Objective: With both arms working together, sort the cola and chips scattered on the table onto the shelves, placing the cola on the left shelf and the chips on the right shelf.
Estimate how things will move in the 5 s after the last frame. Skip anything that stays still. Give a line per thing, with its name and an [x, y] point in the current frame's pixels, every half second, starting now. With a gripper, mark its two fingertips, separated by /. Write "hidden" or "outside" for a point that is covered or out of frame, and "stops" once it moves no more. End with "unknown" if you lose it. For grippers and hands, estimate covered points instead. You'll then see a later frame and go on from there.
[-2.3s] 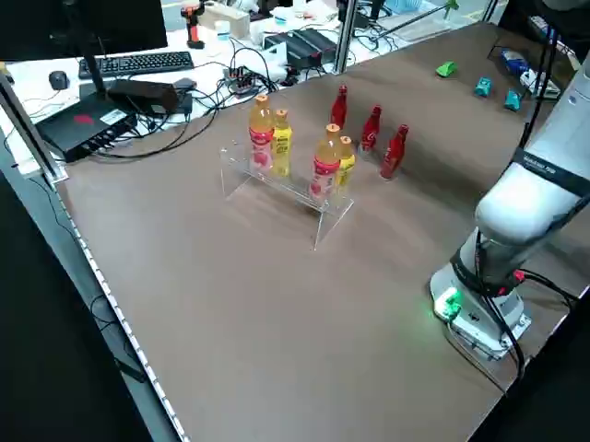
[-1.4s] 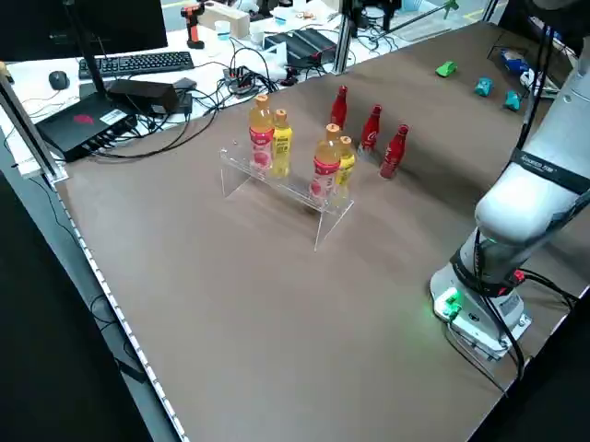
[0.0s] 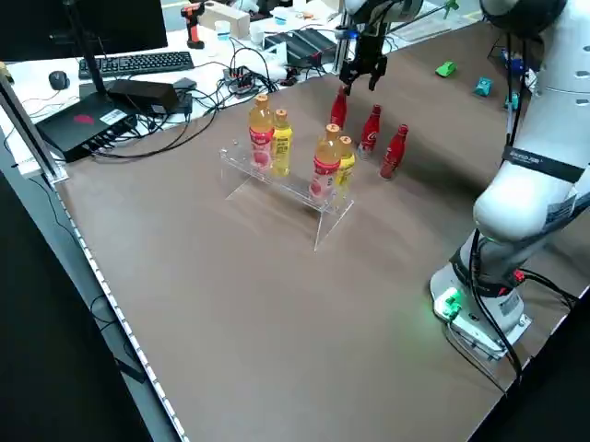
red cola bottle: [338, 111] [338, 111] [338, 111] [338, 111] [336, 110] [330, 108] [332, 105] [333, 102] [333, 103] [323, 126] [313, 150]
robot's left gripper: [370, 89]/[348, 94] [356, 90]/[338, 94] [351, 90]/[339, 93] [348, 92]/[338, 94] [346, 93]/[339, 94] [339, 82]/[332, 84] [363, 53]/[354, 53] [361, 44]/[348, 44] [339, 67]/[325, 69] [315, 106]/[302, 106] [312, 121]/[300, 122]
robot's right gripper: outside outside outside outside outside outside outside outside [488, 18]/[469, 15] [465, 46]/[447, 41] [460, 60]/[443, 55]

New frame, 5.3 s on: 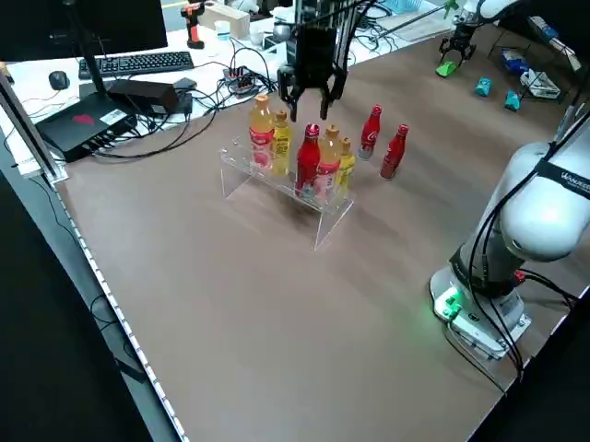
red cola bottle: [370, 133] [370, 133] [370, 133] [370, 133] [370, 133] [368, 132] [361, 128] [354, 124] [341, 121] [316, 120] [291, 118]
robot's left gripper: [322, 117]/[296, 118] [335, 71]/[300, 71] [367, 83]/[345, 88] [382, 89]/[363, 96] [384, 102]/[368, 109] [380, 111]/[370, 115] [380, 117]/[371, 121] [377, 116]/[371, 119] [351, 93]/[343, 94] [327, 80]/[315, 79] [300, 91]/[286, 90]
robot's right gripper: [459, 65]/[442, 61] [454, 71]/[445, 68] [458, 66]/[455, 66] [490, 19]/[486, 19] outside outside outside outside outside outside [530, 18]/[516, 22]

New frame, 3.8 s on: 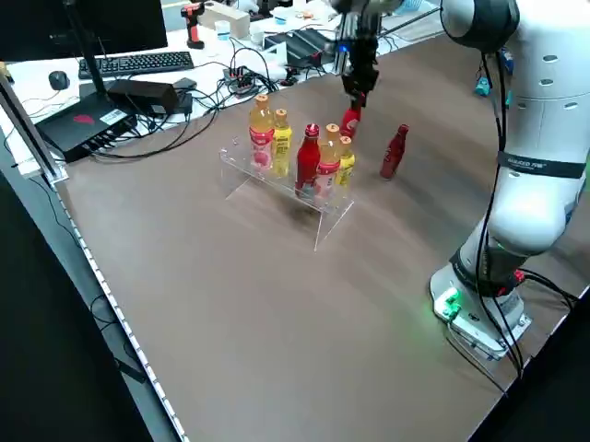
red cola bottle: [350, 122] [326, 120] [301, 119] [284, 124] [282, 142] [282, 148] stops
robot's left gripper: [361, 104]/[354, 106] [338, 85]/[328, 85] [313, 81]/[299, 79] [288, 102]/[273, 102] [289, 126]/[275, 128] [293, 125]/[270, 126] [324, 91]/[291, 91] [388, 98]/[363, 100] [405, 113]/[382, 118] [414, 127]/[390, 131] [412, 138]/[397, 140]
robot's right gripper: outside outside outside [519, 39]/[502, 42] [500, 68]/[484, 70] [493, 81]/[477, 84] [488, 84]/[475, 86] [484, 84]/[478, 85] [503, 39]/[498, 41] outside outside

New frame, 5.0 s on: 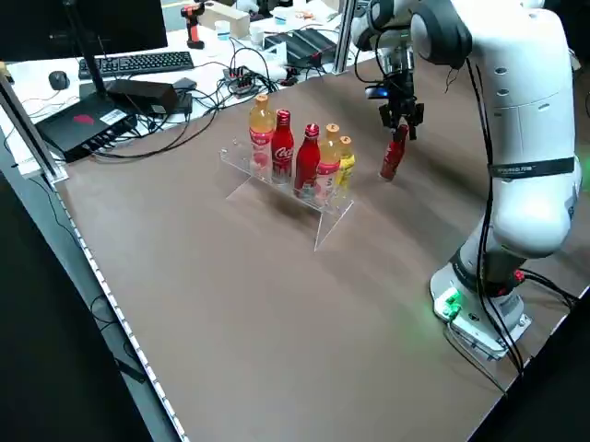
red cola bottle: [394, 154] [389, 144] [384, 134] [364, 117] [334, 97] [307, 99] [287, 108] [269, 118] [262, 126] [263, 130] [264, 135]
robot's left gripper: [412, 138]/[397, 140] [407, 140]/[400, 141] [404, 134]/[397, 135] [387, 92]/[380, 92] [354, 79]/[346, 80] [328, 78]/[321, 80] [306, 90]/[298, 93] [285, 99]/[278, 103] [283, 109]/[277, 113] [281, 120]/[279, 121] [286, 93]/[269, 104]
robot's right gripper: outside outside outside outside outside [543, 43]/[530, 48] [533, 71]/[519, 77] [527, 89]/[513, 95] [522, 94]/[513, 98] [513, 84]/[513, 84] [535, 21]/[535, 21]

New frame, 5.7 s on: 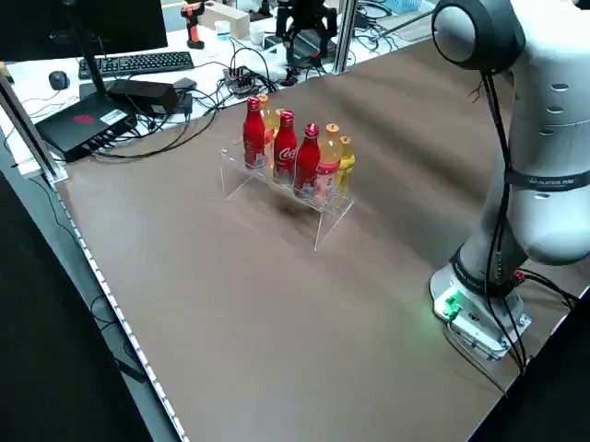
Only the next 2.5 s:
robot's left gripper: [322, 55]/[292, 57] [339, 56]/[310, 54] [347, 31]/[320, 35] [358, 6]/[329, 12] [371, 14]/[342, 17] [366, 17]/[337, 20]

